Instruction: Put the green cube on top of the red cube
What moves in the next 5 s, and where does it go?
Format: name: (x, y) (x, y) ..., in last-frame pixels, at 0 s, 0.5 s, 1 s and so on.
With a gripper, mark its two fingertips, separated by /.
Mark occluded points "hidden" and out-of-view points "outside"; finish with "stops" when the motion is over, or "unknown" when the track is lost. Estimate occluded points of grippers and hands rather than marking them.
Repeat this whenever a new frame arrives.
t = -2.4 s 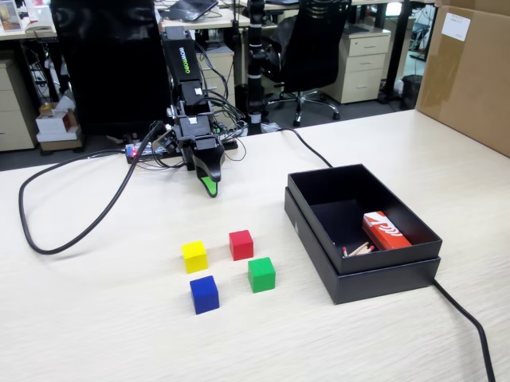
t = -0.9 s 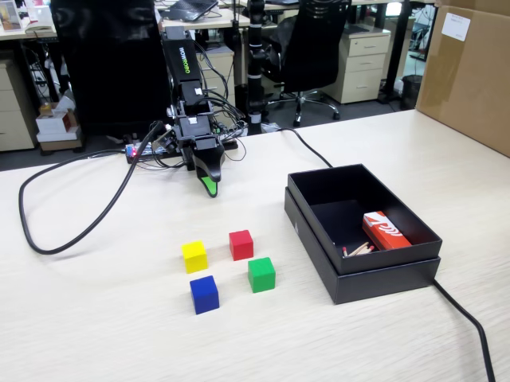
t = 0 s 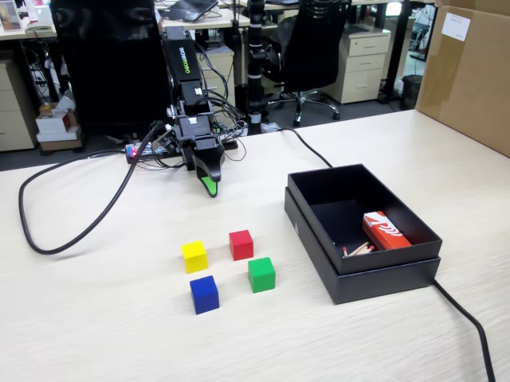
green cube: (261, 275) (261, 275) (261, 275) (261, 275) (261, 275) (261, 275) (261, 275) (261, 271) (260, 269) (248, 230) (239, 213)
black robot gripper: (214, 196)/(217, 181) (214, 196)/(218, 181) (214, 185)/(222, 177) (232, 212)/(242, 211) (249, 239)/(262, 245) (260, 258)/(272, 270) (259, 265)/(268, 280) (259, 269)/(264, 284) (258, 268)/(264, 282) (246, 231)/(250, 244) (237, 215)/(240, 226)

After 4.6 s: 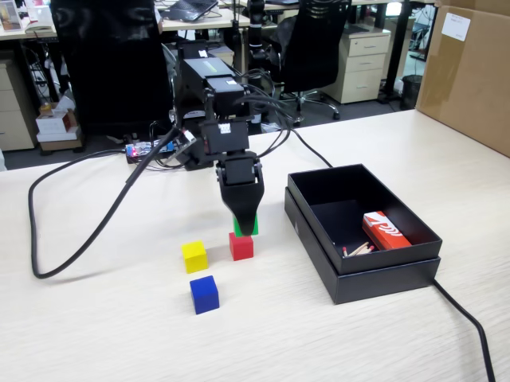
green cube: (245, 220) (237, 212) (237, 220) (239, 225) stops
black robot gripper: (243, 222)/(247, 234) (235, 213)/(238, 224) (235, 221)/(238, 232) (236, 226)/(239, 238) (237, 227)/(242, 241) (237, 222)/(242, 237) (233, 202)/(241, 216) (222, 169)/(228, 171) (218, 174)/(226, 168) (213, 187)/(222, 179) (214, 195)/(223, 181)

